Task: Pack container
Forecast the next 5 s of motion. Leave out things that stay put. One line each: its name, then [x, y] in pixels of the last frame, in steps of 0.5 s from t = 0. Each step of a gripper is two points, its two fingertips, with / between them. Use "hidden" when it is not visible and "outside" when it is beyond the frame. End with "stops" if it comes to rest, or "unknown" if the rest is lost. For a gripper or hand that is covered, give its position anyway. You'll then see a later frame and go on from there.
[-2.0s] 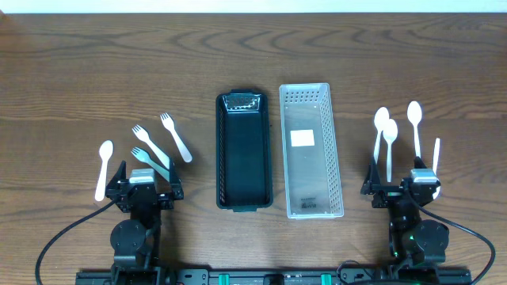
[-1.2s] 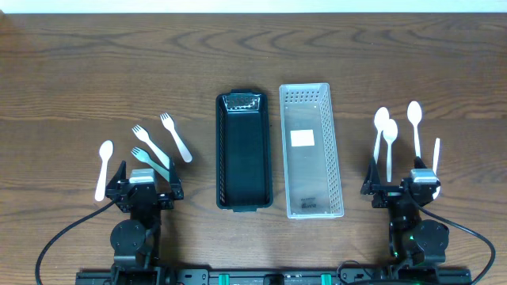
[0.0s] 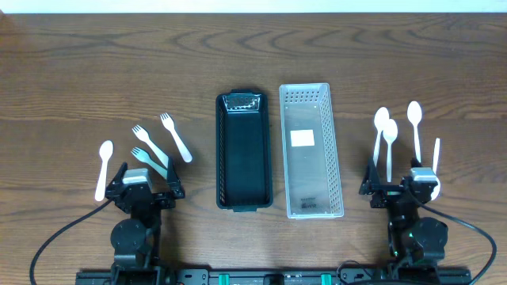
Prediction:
clear perforated basket: [311, 150] [311, 150] [311, 150] [311, 150] [311, 150] [311, 150] [307, 151] [302, 151] [297, 152] stops
robot's left gripper: [127, 165]/[169, 159] [119, 161]/[163, 150] [122, 157]/[165, 147] [159, 154]/[160, 154] [176, 154]/[177, 154] [192, 152]/[193, 151] [195, 154]/[195, 153] [195, 154]/[195, 154] [195, 154]/[195, 154] [187, 153]/[196, 152] [144, 160]/[187, 159]
robot's right gripper: [369, 158]/[411, 159] [370, 149]/[413, 152] [386, 141]/[396, 142] [369, 152]/[370, 152] [349, 155]/[351, 155] [337, 153]/[339, 152] [333, 153]/[336, 153] [329, 152]/[333, 152] [322, 152]/[327, 152] [340, 151]/[357, 151] [390, 126]/[431, 136]

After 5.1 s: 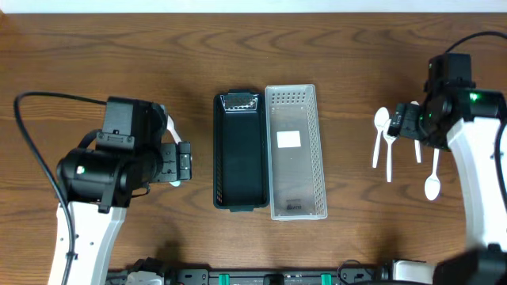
robot's right gripper: [397, 128]/[439, 140] [386, 139]/[422, 146] [379, 144]/[414, 151] [378, 145]/[413, 152] [373, 140]/[409, 149] [384, 139]/[420, 150] [384, 144]/[419, 155] [384, 150]/[414, 160] [393, 153]/[403, 156] [397, 153]/[400, 154] [396, 152]/[400, 153]

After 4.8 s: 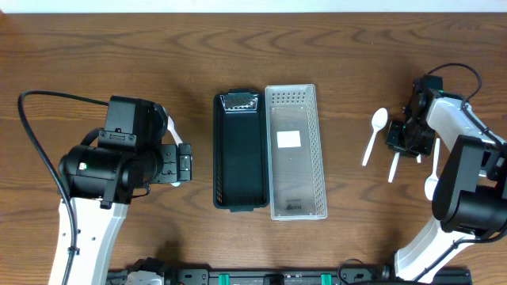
white plastic spoon: [398, 149] [398, 148] [398, 148] [351, 115] [325, 132] [304, 146] stops
robot's right gripper: [396, 152]/[401, 154] [398, 152]/[398, 152] [397, 150]/[397, 150] [345, 117]/[345, 117] [298, 135]/[298, 135] [288, 128]/[305, 127] [361, 82]/[386, 90] [366, 117]/[389, 126] [364, 123]/[386, 132] [365, 127]/[375, 132] [370, 132]/[371, 132]

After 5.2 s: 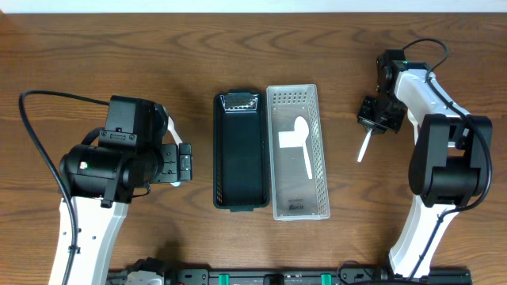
white plastic spoon: [369, 132] [340, 109] [307, 119] [292, 142] stops
white plastic spoon: [416, 130] hidden [416, 130] [416, 130] [416, 130] [416, 130] [416, 130] [416, 130] [411, 128] [404, 119] [338, 81]
robot's right gripper: [370, 132]/[371, 132] [352, 98]/[352, 99] [300, 119]/[301, 119] [285, 135]/[302, 133] [371, 77]/[402, 84] [413, 103]/[450, 111] [400, 115]/[433, 123] [399, 122]/[423, 127] [409, 127]/[412, 128] [404, 120]/[404, 120] [325, 76]/[326, 76]

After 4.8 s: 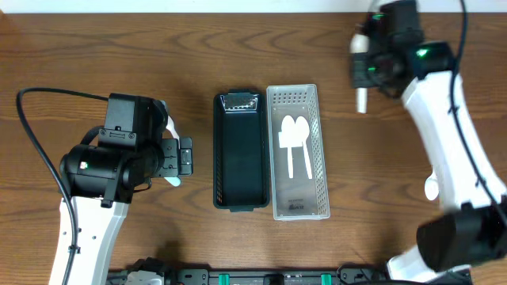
white plastic spoon: [360, 71] [295, 101] [278, 140] stops
white plastic spoon: [434, 172] [434, 172] [434, 172] [434, 172] [434, 172] [434, 172] [434, 172] [434, 172] [434, 171] [433, 169] [414, 129]
robot's right gripper: [357, 70]/[357, 70] [295, 105]/[295, 105] [284, 126]/[295, 124] [394, 79]/[414, 86] [453, 130]/[485, 153] [426, 156]/[457, 176] [422, 160]/[452, 178] [420, 161]/[449, 178] [430, 166]/[438, 171] [434, 168]/[434, 168] [416, 134]/[416, 134]

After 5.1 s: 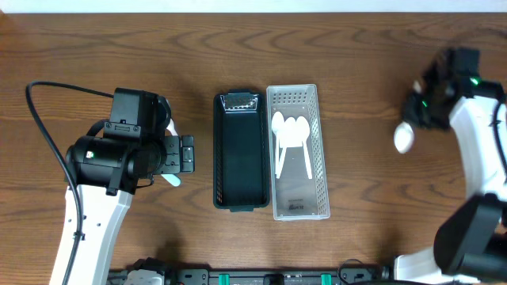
white plastic spoon: [409, 120] [326, 103] [298, 126] [293, 134] stops
robot's left gripper: [144, 154]/[188, 153] [144, 154]/[188, 153] [144, 154]/[188, 153] [144, 158]/[187, 156] [135, 104]/[175, 88] [147, 125]/[179, 110] [154, 128]/[184, 114] [156, 130]/[186, 116] [160, 131]/[182, 121] [166, 128]/[176, 124] [168, 129]/[175, 125]
robot's right gripper: [404, 111]/[404, 111] [310, 98]/[310, 98] [289, 124]/[296, 123] [301, 88]/[326, 85] [373, 88]/[408, 91] [371, 95]/[406, 98] stops

